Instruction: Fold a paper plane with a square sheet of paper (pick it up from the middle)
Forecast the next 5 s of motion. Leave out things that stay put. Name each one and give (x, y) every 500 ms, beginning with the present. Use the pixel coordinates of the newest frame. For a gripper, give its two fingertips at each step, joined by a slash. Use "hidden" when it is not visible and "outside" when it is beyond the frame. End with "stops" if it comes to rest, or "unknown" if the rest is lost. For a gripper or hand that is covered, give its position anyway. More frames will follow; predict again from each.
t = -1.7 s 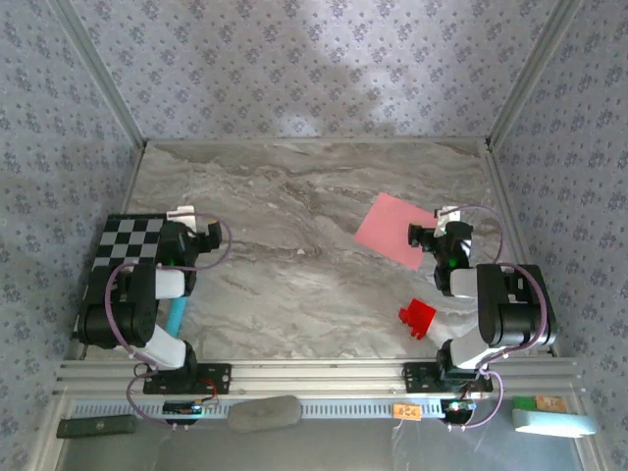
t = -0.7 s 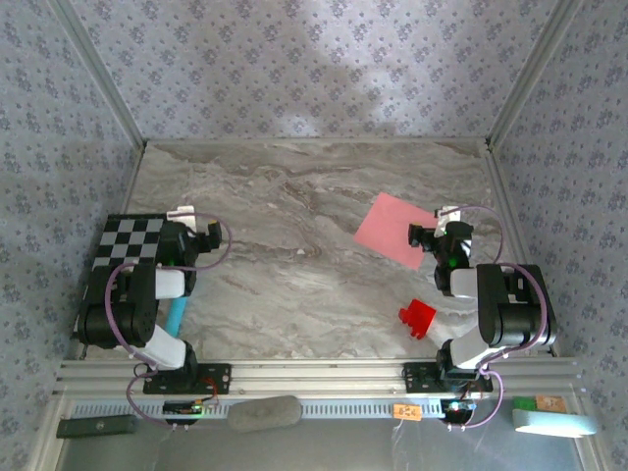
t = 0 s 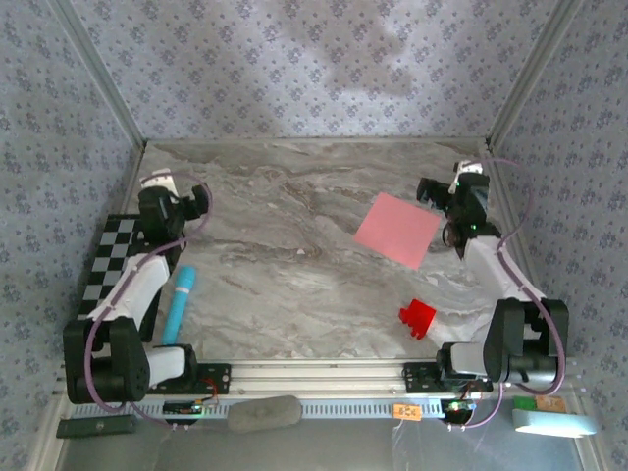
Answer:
pink paper sheet: (397, 231) (393, 231) (390, 232) (331, 252) (307, 261) (307, 261) (307, 261) (307, 261) (306, 261) (309, 256) (317, 248)
robot's left gripper: (166, 196)/(200, 187) (211, 210)/(235, 195) (236, 223)/(261, 208) (238, 224)/(263, 209) (255, 228)/(286, 220) (290, 250)/(323, 254) (290, 256)/(320, 260) (294, 256)/(322, 261) (296, 258)/(321, 262) (299, 258)/(312, 259) (320, 236)/(326, 233)
robot's right gripper: (428, 183)/(462, 192) (398, 213)/(423, 229) (374, 218)/(400, 232) (307, 244)/(330, 252) (338, 208)/(366, 223) (375, 220)/(404, 237) (375, 220)/(402, 236) (374, 221)/(401, 237) (374, 223)/(401, 239) (374, 222)/(400, 239) (364, 214)/(386, 229)

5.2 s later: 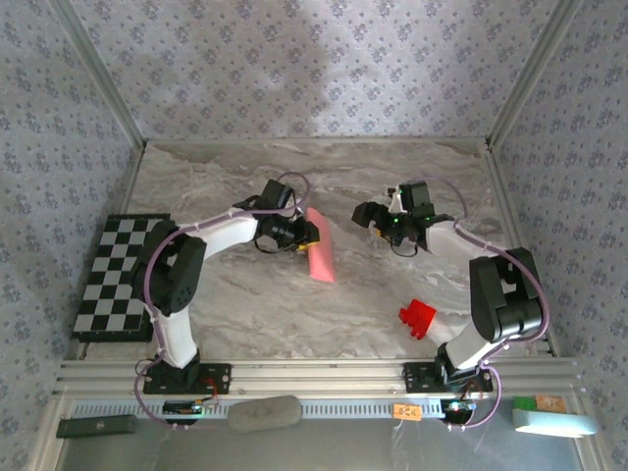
pink paper sheet: (318, 246) (313, 256) (313, 256) (310, 257) (308, 257) (309, 257) (310, 255) stops
robot's left gripper: (313, 244)/(319, 241) (302, 256)/(306, 254) (301, 256)/(305, 254) (290, 255)/(301, 250) (287, 262)/(298, 257) (288, 261)/(300, 256) (291, 258)/(303, 251) (292, 258)/(304, 251) (287, 257)/(301, 248) (289, 261)/(302, 254) (288, 262)/(303, 255)
robot's right gripper: (354, 218)/(375, 231) (336, 242)/(346, 245) (323, 253)/(327, 254) (324, 253)/(327, 254) (324, 253)/(327, 254) (326, 238)/(333, 241) (319, 245)/(324, 247) (317, 251)/(321, 253) (318, 250)/(322, 252) (319, 244)/(325, 247) (331, 243)/(339, 246)

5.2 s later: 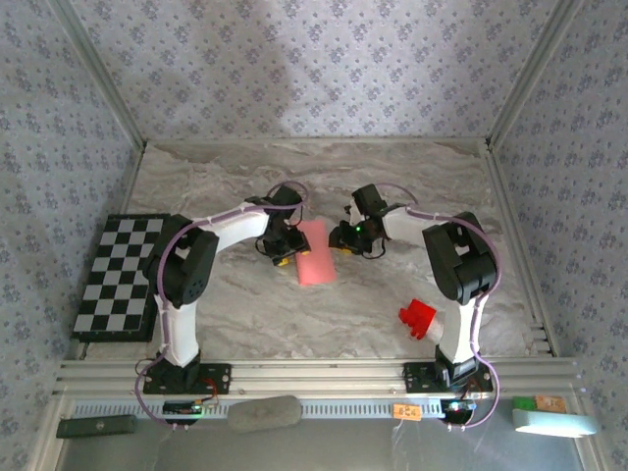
robot's left gripper: (288, 262)/(304, 255) (287, 263)/(304, 255) (287, 264)/(304, 256) (287, 266)/(304, 258) (287, 267)/(305, 258) (287, 267)/(305, 258) (287, 267)/(305, 258) (288, 265)/(306, 257) (286, 243)/(302, 234) (313, 244)/(316, 242) (304, 257)/(306, 256)
robot's right gripper: (331, 247)/(339, 250) (337, 245)/(346, 249) (353, 237)/(363, 243) (350, 239)/(360, 246) (340, 245)/(351, 250) (323, 246)/(331, 250) (321, 249)/(325, 251) (324, 253)/(328, 254) stops

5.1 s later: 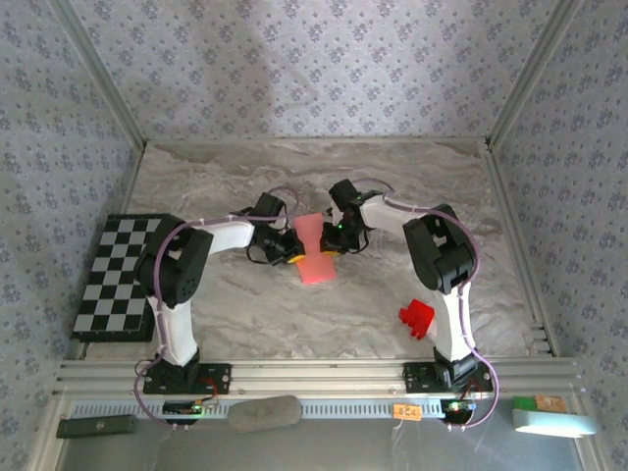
robot's left gripper: (301, 258)/(303, 257) (296, 247)/(298, 246) (301, 244)/(303, 243) (292, 234)/(294, 233) (295, 230)/(297, 229) (285, 213)/(286, 211) (303, 245)/(304, 243) (304, 257)/(304, 257) (298, 258)/(298, 257) (305, 267)/(305, 266) (298, 264)/(298, 263)

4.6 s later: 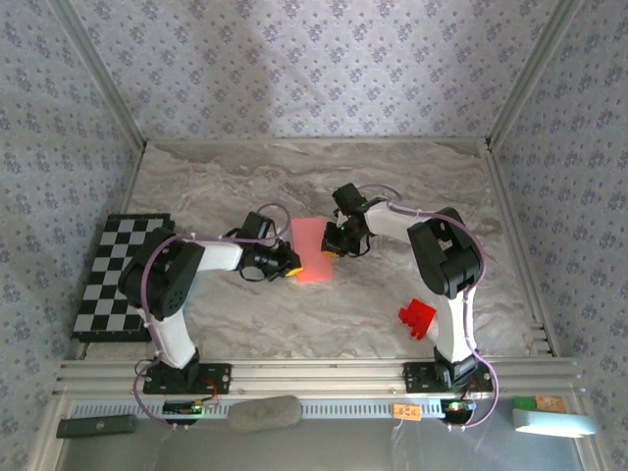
robot's left gripper: (301, 269)/(301, 269) (305, 257)/(305, 257) (306, 274)/(307, 273) (290, 285)/(291, 284) (292, 247)/(301, 241) (308, 238)/(314, 233) (306, 243)/(310, 240) (304, 240)/(310, 234) (301, 247)/(305, 243) stops
robot's right gripper: (328, 256)/(330, 257) (328, 256)/(330, 257) (328, 256)/(330, 257) (328, 255)/(330, 255) (330, 245)/(337, 248) (340, 234)/(349, 238) (343, 233)/(353, 238) (341, 252)/(353, 258) (335, 257)/(346, 263) (329, 261)/(339, 267) (326, 268)/(337, 273)

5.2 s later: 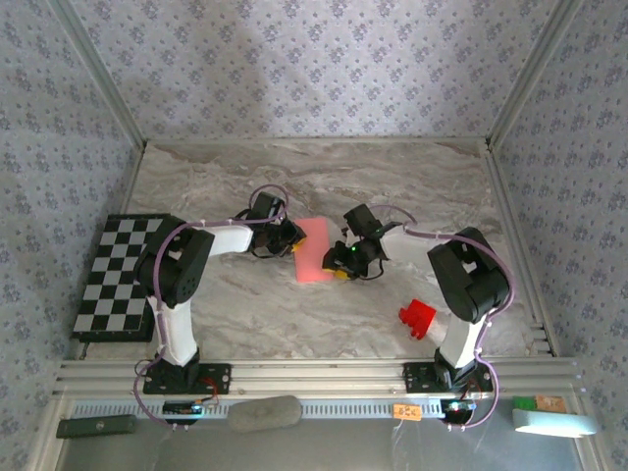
pink paper sheet: (313, 249) (313, 249) (313, 249) (313, 249) (313, 249) (316, 252) (322, 260) stops
robot's right gripper: (325, 269)/(335, 274) (324, 269)/(332, 273) (317, 253)/(326, 259) (321, 260)/(328, 265) (326, 268)/(330, 271) (333, 272)/(333, 272) (341, 279)/(341, 279) (339, 273)/(340, 273) (332, 266)/(332, 266) (323, 261)/(324, 261) (318, 264)/(319, 264)

